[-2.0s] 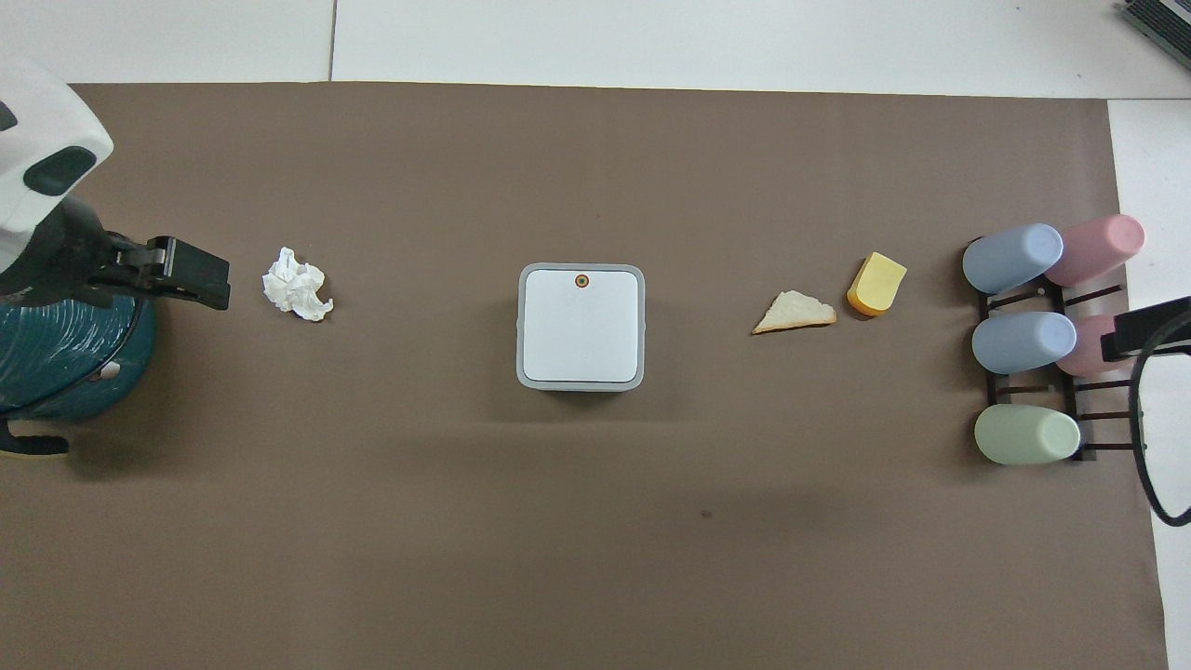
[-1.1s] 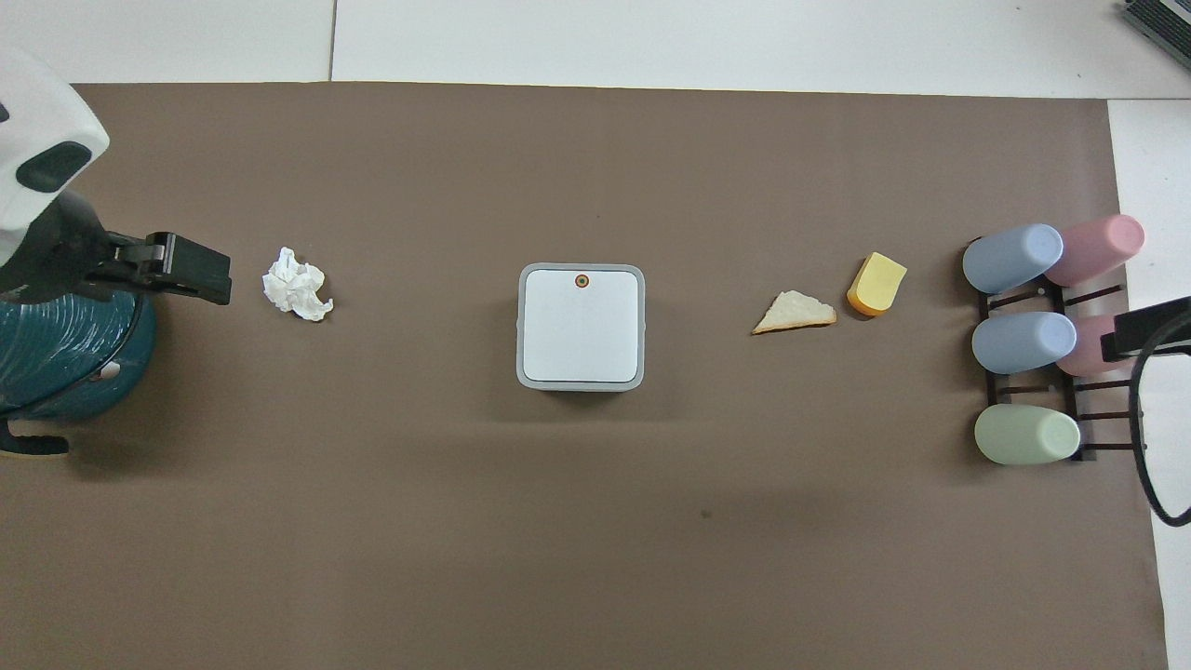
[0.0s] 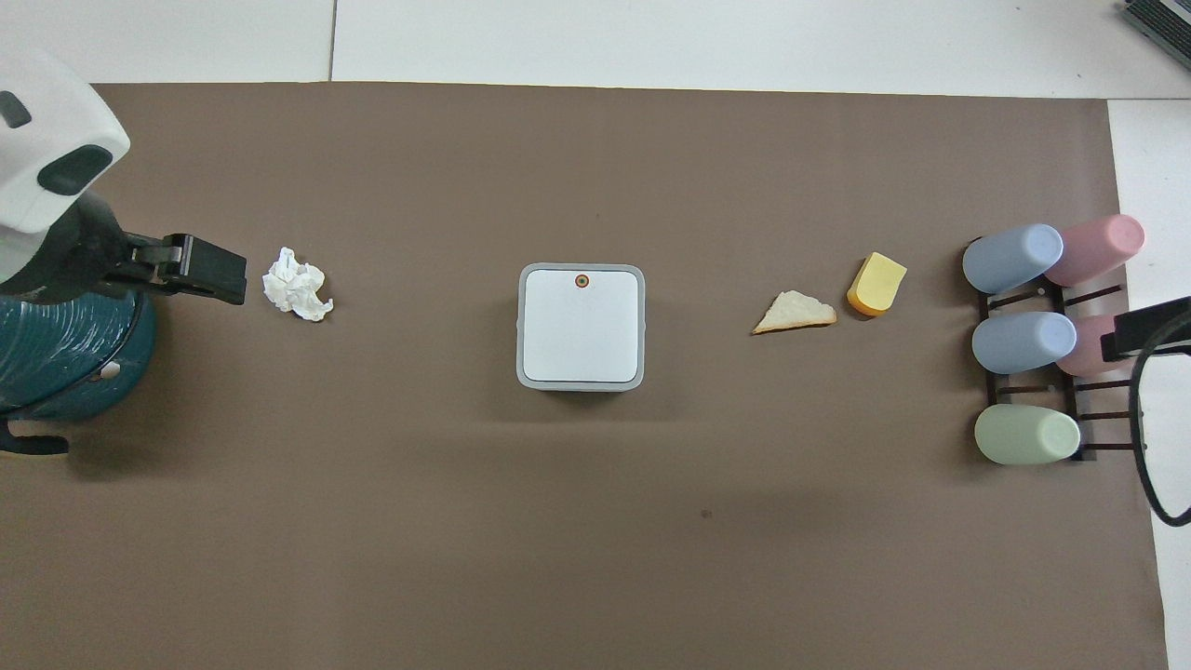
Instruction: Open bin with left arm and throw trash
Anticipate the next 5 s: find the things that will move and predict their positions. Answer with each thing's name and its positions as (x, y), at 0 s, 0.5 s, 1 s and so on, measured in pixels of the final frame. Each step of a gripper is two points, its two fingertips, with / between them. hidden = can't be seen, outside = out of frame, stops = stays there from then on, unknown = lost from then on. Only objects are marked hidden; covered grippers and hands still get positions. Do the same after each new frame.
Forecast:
robot's left gripper: (234, 288)/(123, 284) (234, 286)/(123, 282) (235, 286)/(123, 282) (236, 285)/(126, 280) (270, 288)/(209, 285) (362, 303)/(362, 303) (471, 293)/(470, 293) (521, 263)/(520, 263) (561, 265)/(560, 265) (579, 271)/(579, 272) (581, 273)/(581, 273)
robot's right gripper: outside/(1114, 348) outside/(1114, 348) outside/(1114, 348) outside/(1114, 348) outside/(1114, 348) outside/(1121, 345) (1124, 282)/(1025, 276) (950, 264)/(870, 270) (882, 270)/(825, 310) (851, 284)/(810, 334) (833, 300)/(798, 350)

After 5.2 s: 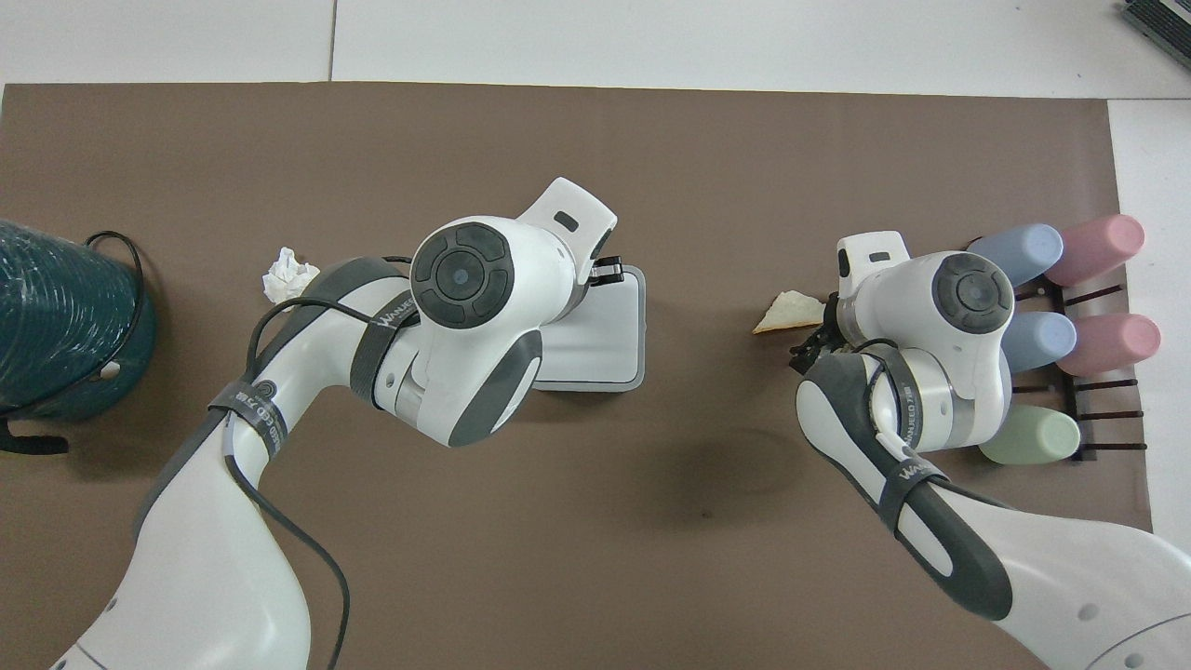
white bin lid: (581, 326) (581, 326) (581, 337) (581, 368) stops
crumpled white paper: (296, 285) hidden hidden hidden (296, 285) (296, 285) (296, 285) (296, 286) (298, 286) (297, 271) (319, 250)
triangular bread slice: (795, 313) (795, 313) (790, 314) (760, 297) (775, 265) (763, 244) (698, 247) (619, 270) (581, 296) (575, 298) (582, 310)
robot's left gripper: (581, 273)/(581, 273) (569, 287)/(568, 287) (529, 301)/(529, 302) (455, 270)/(454, 270) (360, 225)/(328, 230) (326, 245)/(275, 249) (329, 267)/(281, 267) (323, 291)/(278, 290) (307, 283)/(301, 283) (306, 244)/(300, 244) (361, 243)/(355, 243)
robot's right gripper: (833, 298)/(797, 348) (826, 300)/(798, 339) (812, 307)/(795, 327) (783, 312)/(774, 319) (804, 289)/(797, 291) (762, 264)/(756, 264) (668, 289)/(661, 287) (608, 318)/(601, 318) (594, 324)/(587, 324) (606, 328)/(572, 327) (631, 323)/(561, 321)

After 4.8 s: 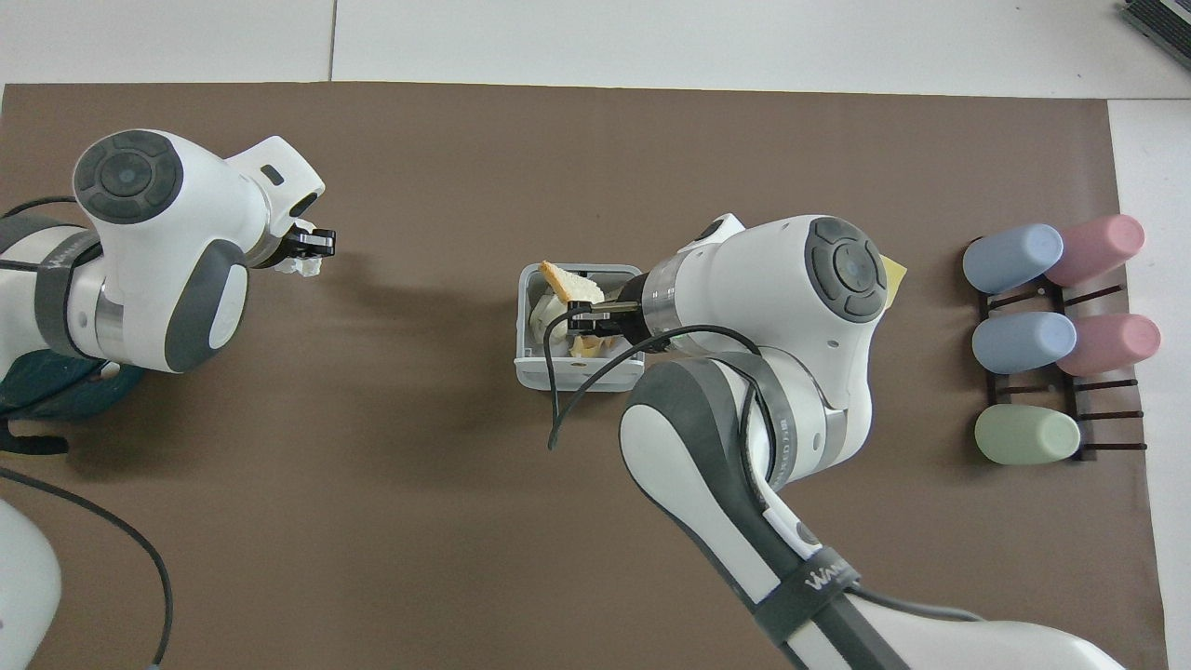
crumpled white paper: (294, 249) (376, 253) (541, 306) (582, 334) (572, 338) (553, 342) stops
triangular bread slice: (577, 298) (594, 338) stops
yellow bread chunk: (875, 283) (875, 283) (875, 283) (875, 283) (875, 283) (875, 283) (875, 280) (876, 269) (790, 239) (736, 245) (601, 294)
robot's left gripper: (331, 239)/(325, 239) (463, 271)/(457, 272) (558, 295)/(552, 296) (601, 311)/(556, 320) (586, 289)/(525, 303) (392, 248)/(324, 258) (195, 273)/(114, 271) (192, 303)/(108, 297) (210, 299)/(113, 295) stops
robot's right gripper: (628, 327)/(559, 325) (710, 264)/(640, 259) (864, 223)/(792, 221) (923, 243)/(850, 244) (919, 250)/(851, 249) (905, 278)/(841, 278) (886, 288)/(854, 288) (872, 266)/(864, 265) (790, 242)/(782, 240) (645, 274)/(636, 271) (591, 309)/(583, 305)

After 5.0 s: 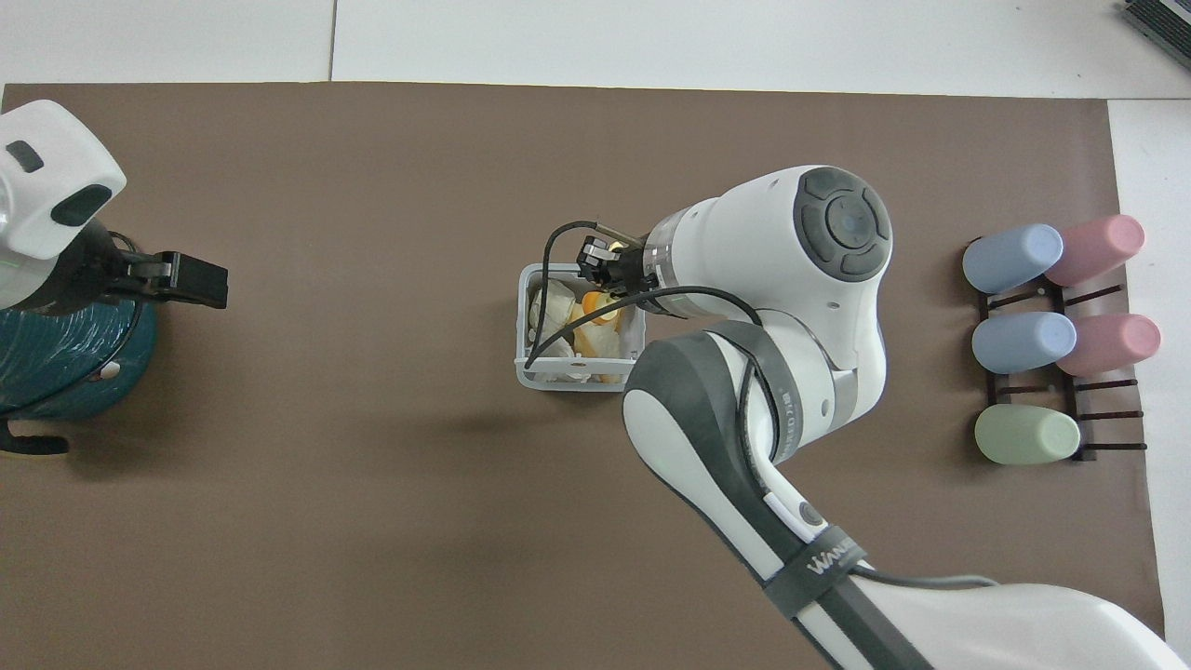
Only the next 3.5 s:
yellow bread chunk: (601, 294) (577, 316) (564, 318) (557, 322) stops
robot's right gripper: (591, 309)/(583, 305) (600, 326)/(570, 309) (621, 327)/(558, 291) (753, 237)/(682, 211) (948, 221)/(863, 203) (1088, 264)/(988, 245) outside/(1095, 297) (1186, 349)/(1076, 339)

